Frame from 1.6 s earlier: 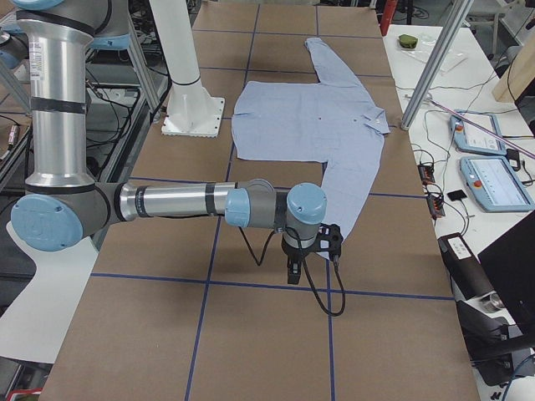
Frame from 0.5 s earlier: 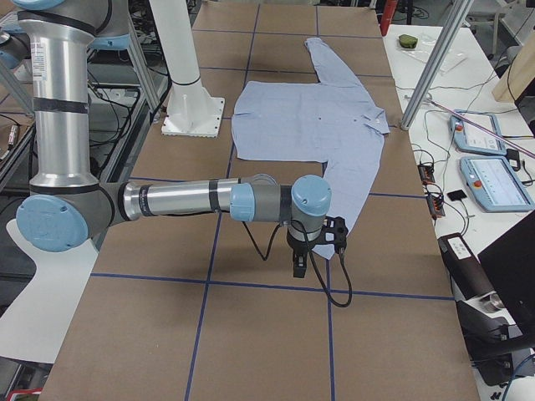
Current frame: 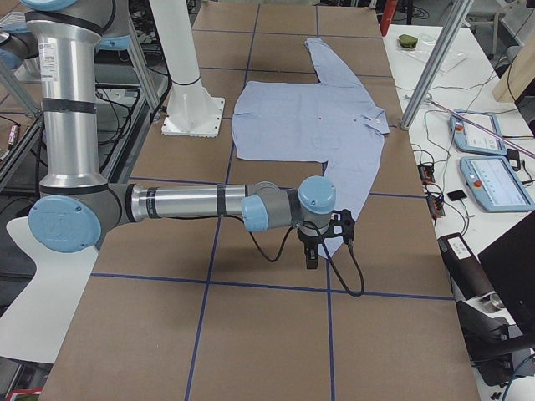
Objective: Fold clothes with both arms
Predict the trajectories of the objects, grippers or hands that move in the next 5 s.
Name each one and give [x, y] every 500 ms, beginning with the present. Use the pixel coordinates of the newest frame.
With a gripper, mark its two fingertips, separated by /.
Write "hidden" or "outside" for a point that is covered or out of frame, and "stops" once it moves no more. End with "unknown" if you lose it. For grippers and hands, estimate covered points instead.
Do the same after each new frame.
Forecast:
robot's right gripper: [306, 235]/[308, 263] [309, 238]/[311, 263] [312, 234]/[314, 258] [310, 234]/[313, 258] [309, 236]/[311, 257] [310, 238]/[312, 256] [310, 241]/[311, 254] [309, 242]/[311, 253] [309, 242]/[310, 251] [310, 242]/[311, 246] [311, 241]/[312, 246]

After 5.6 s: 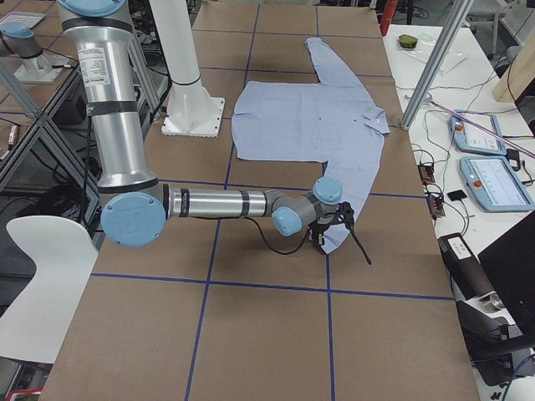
light blue long-sleeved shirt: [316, 131] [315, 129] [314, 126] [312, 121] [311, 118] stops
robot's right gripper: [314, 239]/[314, 239] [322, 212]/[323, 212] [339, 160]/[339, 160] [342, 113]/[342, 114] [346, 88]/[346, 88] [345, 82]/[345, 83] [341, 82]/[341, 82] [336, 76]/[336, 76] [332, 83]/[332, 83] [330, 79]/[330, 80] [324, 69]/[330, 78]

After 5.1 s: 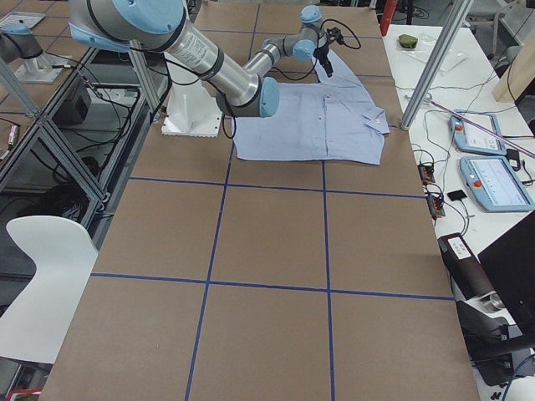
robot's left gripper: outside outside [311, 6]/[311, 13] [306, 25]/[310, 30] [309, 31]/[313, 36] [311, 34]/[314, 38] [312, 36]/[314, 38] stops
robot's right gripper: [323, 66]/[330, 77] [320, 62]/[326, 74] [315, 74]/[320, 87] [310, 90]/[316, 103] [315, 99]/[322, 113] [316, 99]/[323, 114] [314, 98]/[321, 113] [313, 97]/[320, 112] [313, 97]/[320, 112] [313, 98]/[320, 113] [311, 101]/[318, 116]

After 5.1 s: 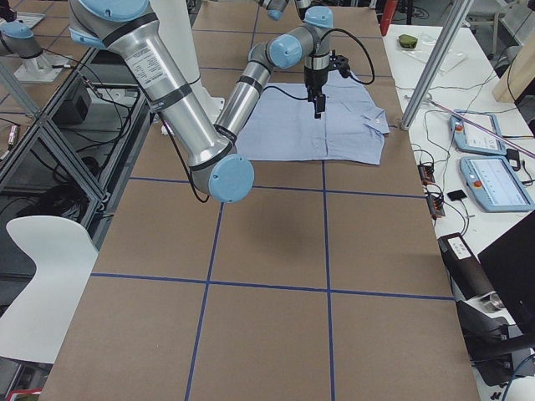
robot's left gripper: [312, 39]/[312, 39] [318, 34]/[318, 34] [333, 33]/[333, 33] [335, 52]/[335, 52] [341, 69]/[341, 69] [338, 80]/[338, 80] [330, 97]/[331, 97] [319, 122]/[319, 122] [310, 122]/[317, 125] [304, 105]/[311, 110] [297, 78]/[301, 83]
robot's right gripper: [311, 102]/[318, 117] [309, 112]/[315, 128] [304, 126]/[310, 143] [302, 135]/[308, 152] [300, 140]/[305, 157] [299, 143]/[304, 160] [299, 146]/[304, 163] [299, 147]/[303, 164] [300, 146]/[305, 163] [298, 138]/[301, 156] [279, 139]/[280, 157]

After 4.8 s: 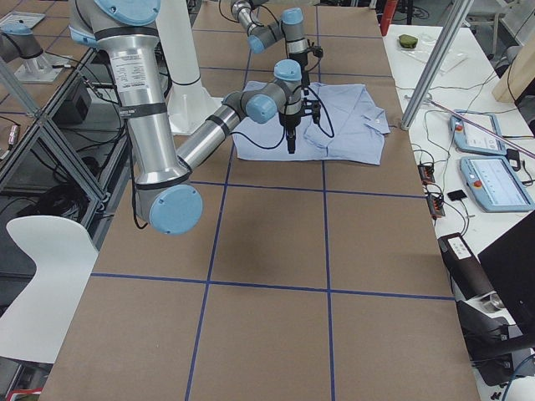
robot's left gripper: [301, 89]/[306, 94] [292, 66]/[294, 72] [290, 63]/[293, 68] stops
robot's right gripper: [290, 136]/[290, 153] [263, 145]/[263, 162] [244, 148]/[242, 165] [237, 151]/[235, 166] [238, 147]/[236, 161] [239, 145]/[238, 158] [238, 149]/[237, 162] [238, 152]/[236, 163] [237, 155]/[237, 162] [237, 156]/[237, 160] [237, 156]/[237, 156]

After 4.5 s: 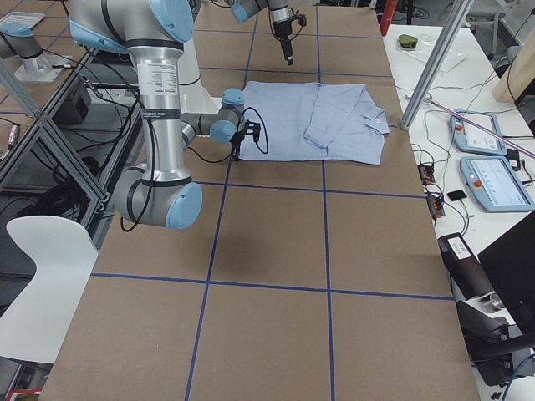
robot's left gripper: [288, 60]/[291, 65] [288, 60]/[291, 65] [286, 60]/[290, 66] [267, 67]/[270, 75] [253, 72]/[256, 81] [253, 76]/[256, 85] [253, 78]/[255, 85] stops
robot's right gripper: [237, 156]/[237, 159] [237, 156]/[237, 156] [239, 152]/[239, 152] [240, 144]/[240, 144] [242, 142]/[242, 142] stops

